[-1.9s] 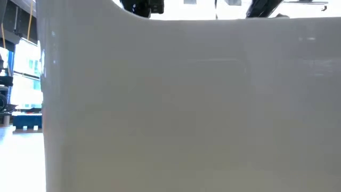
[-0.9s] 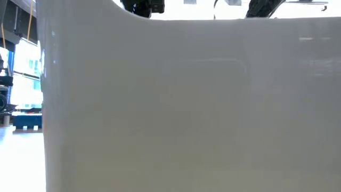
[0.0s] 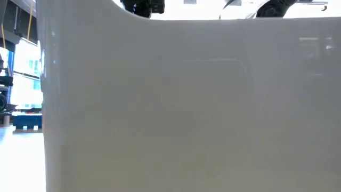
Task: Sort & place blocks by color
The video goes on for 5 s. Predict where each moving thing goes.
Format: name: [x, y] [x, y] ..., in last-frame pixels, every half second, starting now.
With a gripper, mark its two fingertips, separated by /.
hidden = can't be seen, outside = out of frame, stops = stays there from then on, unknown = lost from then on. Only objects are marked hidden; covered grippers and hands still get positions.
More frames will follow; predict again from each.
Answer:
red cloth: hidden hidden hidden hidden hidden hidden [231, 5] [254, 13] hidden hidden hidden
right gripper: outside outside outside outside outside outside [221, 0]/[225, 0] [258, 8]/[265, 9] outside outside outside

